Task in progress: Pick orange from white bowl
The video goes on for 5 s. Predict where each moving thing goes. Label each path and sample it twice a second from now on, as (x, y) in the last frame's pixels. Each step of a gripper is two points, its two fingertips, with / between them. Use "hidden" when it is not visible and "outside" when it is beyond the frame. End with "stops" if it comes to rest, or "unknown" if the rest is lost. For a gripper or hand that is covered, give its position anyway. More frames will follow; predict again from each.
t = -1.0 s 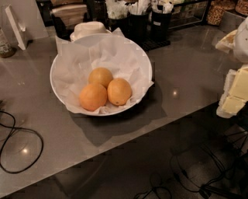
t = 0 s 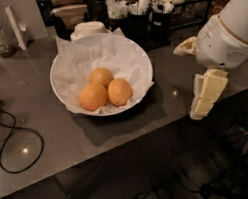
robot gripper: (194, 118)/(174, 53) (166, 108)/(140, 45) (139, 99)/(106, 37) (123, 89)/(102, 33) (112, 87)/(106, 38) (108, 86)/(108, 40) (107, 84)/(109, 41) (110, 80)/(111, 55) (113, 89)/(117, 61) (115, 95)/(121, 63) (114, 96)/(120, 65)

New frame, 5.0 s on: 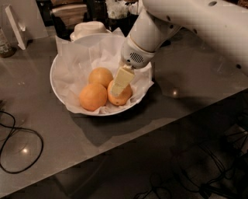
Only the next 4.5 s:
orange: (119, 92) (119, 92) (119, 92) (120, 92) (121, 89) (120, 80) (116, 60) (119, 54) (130, 73) (135, 89)
robot gripper: (114, 96)/(120, 65) (114, 100)/(121, 70) (114, 104)/(121, 74) (114, 107)/(122, 77) (116, 105)/(123, 76) (114, 96)/(121, 67) (109, 79)/(115, 45) (111, 75)/(115, 36) (127, 99)/(123, 52) (137, 116)/(121, 68)

